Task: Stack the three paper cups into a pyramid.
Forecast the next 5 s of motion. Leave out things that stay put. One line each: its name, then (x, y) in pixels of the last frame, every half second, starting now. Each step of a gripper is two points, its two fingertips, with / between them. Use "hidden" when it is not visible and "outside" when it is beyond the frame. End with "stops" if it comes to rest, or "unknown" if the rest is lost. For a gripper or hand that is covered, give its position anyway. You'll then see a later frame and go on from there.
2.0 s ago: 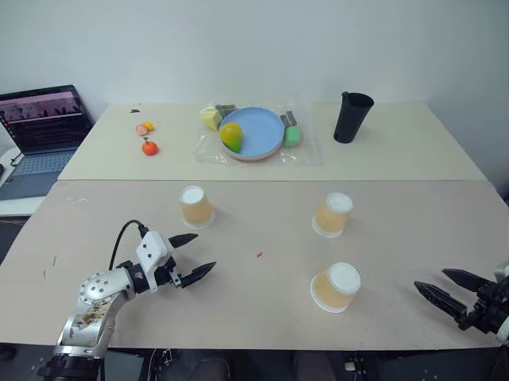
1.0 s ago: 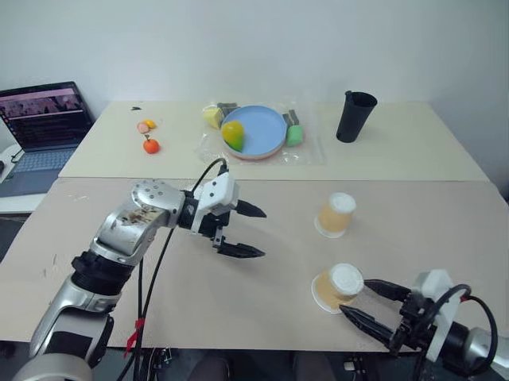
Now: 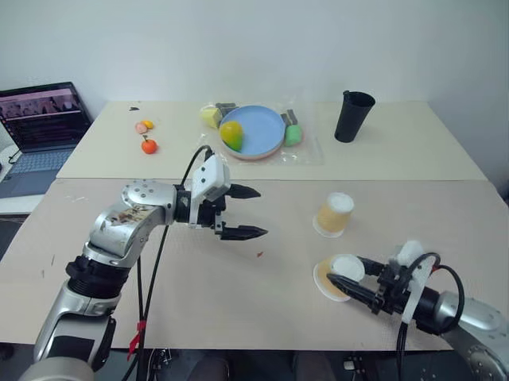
tan and white paper cup: (338, 277) (284, 251) (258, 246) (256, 245) (258, 243) (264, 246) stops
tan and white paper cup: (332, 214) (332, 214) (332, 214) (332, 214) (332, 214) (332, 214) (332, 214) (332, 214) (332, 214) (326, 229) (319, 243)
left gripper: (262, 195)/(268, 232) (239, 189)/(254, 224) (199, 198)/(219, 233) (199, 201)/(217, 238) (208, 194)/(224, 232) (226, 187)/(239, 224) (232, 189)/(240, 227) (235, 190)/(241, 227) (232, 191)/(240, 229) (231, 194)/(239, 231) (230, 197)/(238, 233)
right gripper: (347, 256)/(326, 275) (289, 227)/(275, 253) (260, 225)/(251, 252) (260, 223)/(249, 249) (263, 220)/(251, 248) (303, 214)/(292, 233) (379, 216)/(355, 229) (348, 205)/(326, 220) (337, 198)/(318, 214) (332, 210)/(315, 229) (326, 223)/(312, 245)

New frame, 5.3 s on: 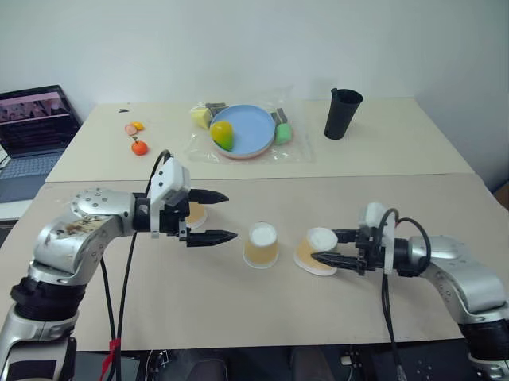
tan and white paper cup: (316, 252) (303, 255) (300, 254) (304, 254) stops
tan and white paper cup: (193, 206) (193, 206) (193, 206) (193, 206) (193, 206) (193, 206) (193, 206) (193, 206) (197, 207) (226, 213) (258, 205)
left gripper: (230, 199)/(238, 235) (215, 214)/(222, 251) (216, 214)/(223, 251) (217, 213)/(225, 248) (192, 217)/(208, 242) (176, 213)/(197, 230) (180, 197)/(204, 216) (191, 184)/(215, 203) (201, 184)/(219, 199) (241, 189)/(247, 211) (280, 180)/(278, 204)
right gripper: (323, 231)/(310, 255) (310, 232)/(298, 260) (310, 232)/(298, 262) (333, 225)/(321, 253) (346, 216)/(333, 241) (348, 213)/(333, 237) (353, 212)/(336, 235) (355, 211)/(338, 234) (356, 212)/(339, 235) (358, 223)/(343, 247) (353, 242)/(338, 269)

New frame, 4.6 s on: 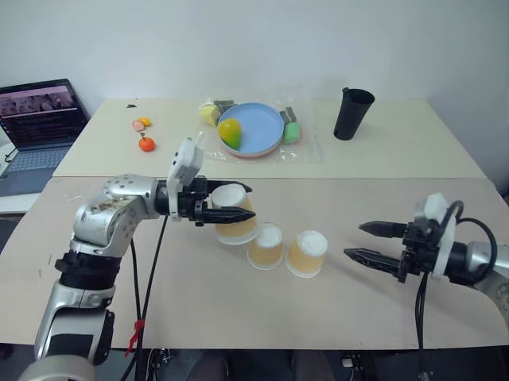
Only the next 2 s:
tan and white paper cup: (235, 214) (263, 202) (281, 208) (290, 216) (301, 221)
left gripper: (253, 190)/(256, 214) (286, 177)/(284, 202) (304, 185)/(303, 208) (315, 193)/(314, 220) (326, 188)/(327, 222)
right gripper: (358, 227)/(344, 251) (352, 245)/(337, 274) (354, 246)/(338, 273) stops

